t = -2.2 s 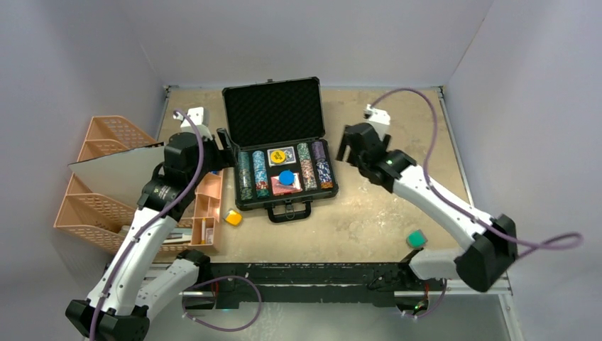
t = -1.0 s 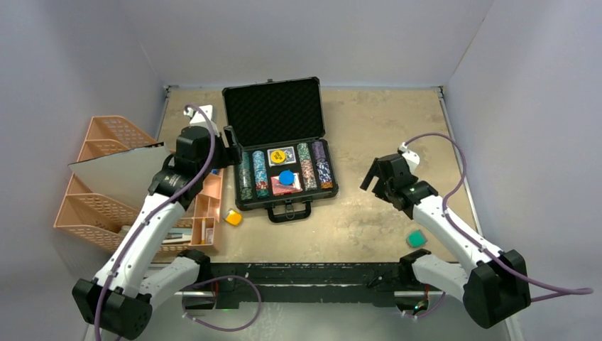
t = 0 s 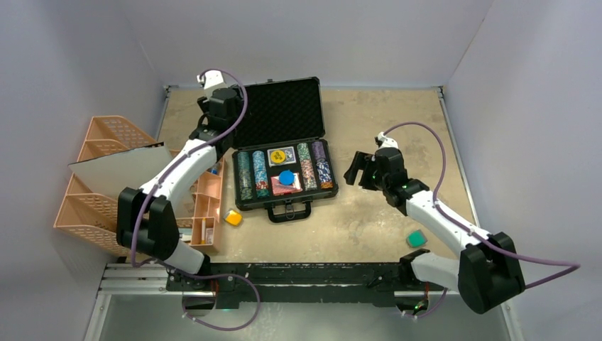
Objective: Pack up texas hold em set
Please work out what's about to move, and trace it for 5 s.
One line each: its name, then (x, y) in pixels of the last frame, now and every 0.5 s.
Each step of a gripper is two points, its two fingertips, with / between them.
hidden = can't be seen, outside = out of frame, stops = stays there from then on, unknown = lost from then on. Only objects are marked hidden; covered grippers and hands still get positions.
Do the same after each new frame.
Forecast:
black poker case: (280, 149) (280, 149) (280, 149) (281, 153) (282, 161) (283, 172) stops
robot's left gripper: (220, 111)/(239, 104) (221, 116)/(231, 112) (223, 107)/(226, 106) (224, 108)/(225, 107) (223, 139)/(227, 138) (221, 174)/(236, 169) (226, 184)/(240, 182) (259, 185)/(269, 184) (264, 185)/(272, 184) (263, 183)/(268, 182) (262, 183)/(267, 182)
robot's right gripper: (345, 175)/(367, 178) (350, 172)/(371, 178) (354, 172)/(375, 179) (352, 171)/(373, 179) (352, 167)/(373, 173) (356, 169)/(377, 175) (352, 163)/(373, 166) (316, 194)/(331, 194) (295, 207)/(309, 211) (281, 208)/(292, 214) (277, 201)/(289, 206)

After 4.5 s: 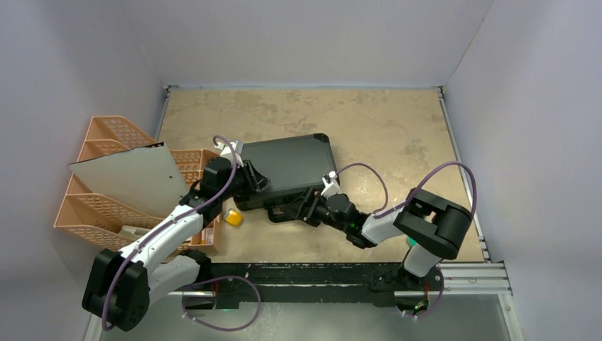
robot's right gripper: (281, 208)/(292, 213) (277, 200)/(289, 206) (278, 194)/(291, 200) (286, 188)/(294, 188) (289, 207)/(293, 207) (287, 207)/(289, 207) (285, 208)/(286, 208) (291, 205)/(296, 205) stops

